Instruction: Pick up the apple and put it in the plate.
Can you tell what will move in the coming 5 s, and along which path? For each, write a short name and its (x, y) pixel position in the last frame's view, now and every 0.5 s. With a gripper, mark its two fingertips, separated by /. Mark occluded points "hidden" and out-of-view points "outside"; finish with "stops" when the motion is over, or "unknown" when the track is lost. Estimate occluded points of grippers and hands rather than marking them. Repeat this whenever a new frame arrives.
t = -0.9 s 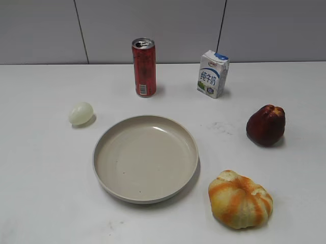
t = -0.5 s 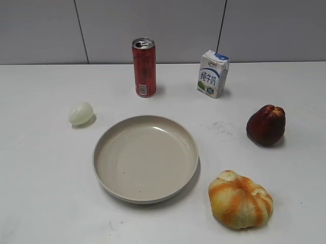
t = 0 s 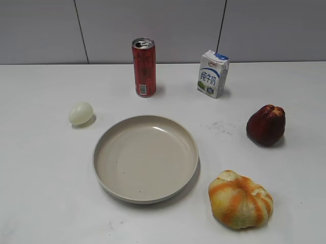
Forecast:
dark red apple: (266, 126) (266, 126) (265, 126) (265, 126) (264, 124) (222, 120) (162, 126) (143, 134) (144, 138) (146, 141) (146, 141)
robot's right gripper: outside outside (288, 73)/(320, 79) (262, 93)/(290, 98) (258, 113)/(284, 118) (225, 98)/(251, 100) (135, 119)/(162, 111) (133, 138)/(160, 127) (149, 103)/(179, 95) (237, 59)/(266, 58) (298, 82)/outside

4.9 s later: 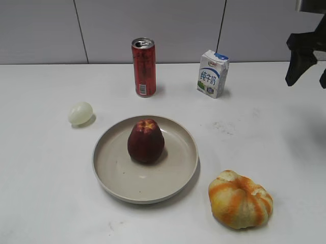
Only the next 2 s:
robot's right gripper: (293, 77)/(324, 79) outside outside outside outside

